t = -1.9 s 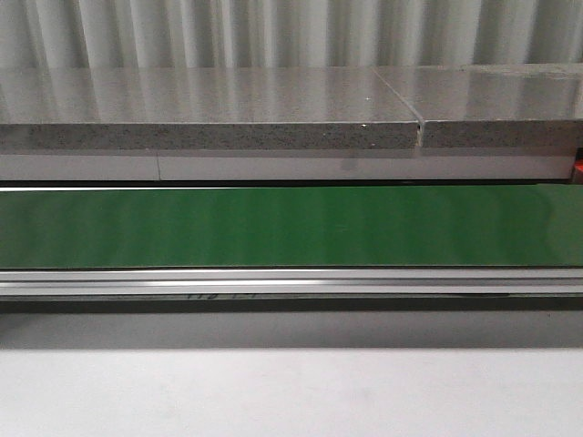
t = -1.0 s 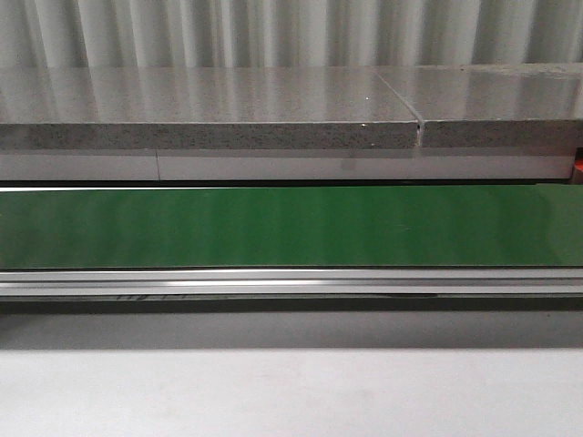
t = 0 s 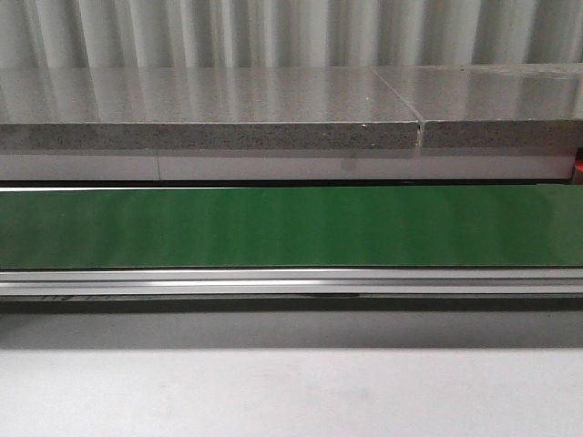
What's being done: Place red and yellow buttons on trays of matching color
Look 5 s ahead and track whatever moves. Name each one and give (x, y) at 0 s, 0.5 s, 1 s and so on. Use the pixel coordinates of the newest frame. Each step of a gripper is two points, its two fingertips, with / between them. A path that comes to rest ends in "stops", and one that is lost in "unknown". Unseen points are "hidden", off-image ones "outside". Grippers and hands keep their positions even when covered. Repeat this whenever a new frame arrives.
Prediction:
red mushroom push button: hidden hidden hidden (4, 198) (17, 194) (42, 190) (77, 189) (112, 189) (148, 188) (185, 188) (221, 188)

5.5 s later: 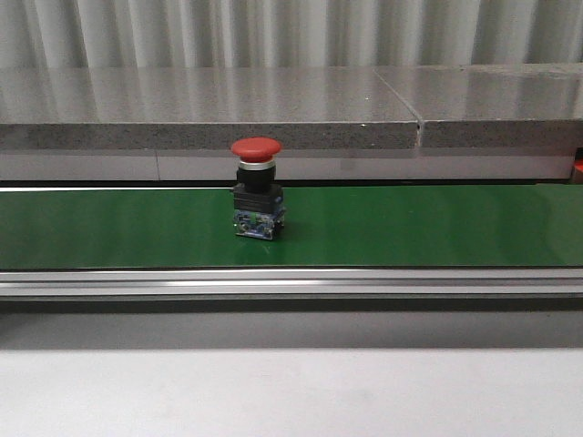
red mushroom push button: (258, 188) (295, 188) (328, 188) (363, 187) (399, 187) (436, 187) (476, 186) (515, 186) (551, 185) (578, 186) hidden
yellow mushroom push button: hidden hidden hidden hidden hidden hidden (2, 206) (14, 195) (45, 194) (79, 193) (116, 193)

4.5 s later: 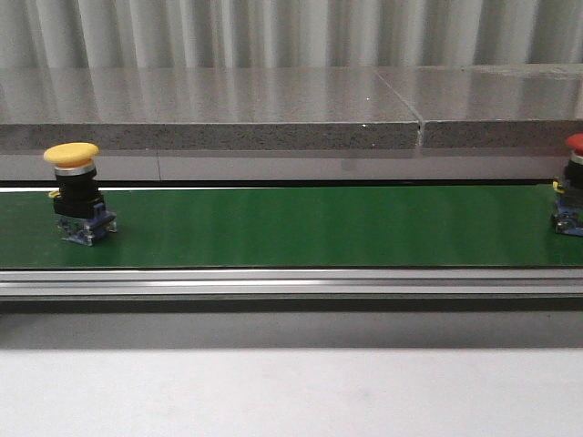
yellow mushroom push button: (79, 193) (116, 193) (152, 192) (189, 192) (225, 192) (259, 191) (294, 191) (328, 190) (364, 190) (399, 189) (437, 189)

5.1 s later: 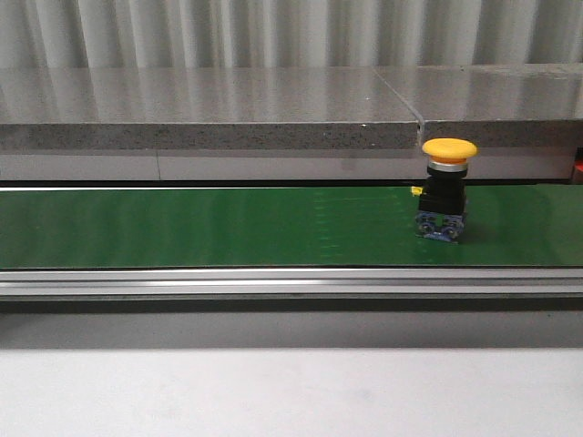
yellow mushroom push button: (445, 189) (482, 189) (519, 188) (533, 191) hidden hidden hidden hidden hidden hidden hidden
black robot gripper: outside outside (496, 191)/(549, 184) (511, 198)/(545, 190) outside outside outside outside outside outside outside

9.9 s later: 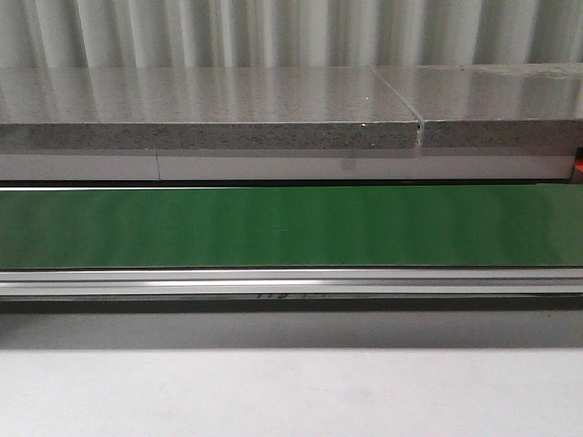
red mushroom push button: hidden hidden hidden hidden hidden hidden hidden hidden (1, 221) (13, 194) (36, 192)

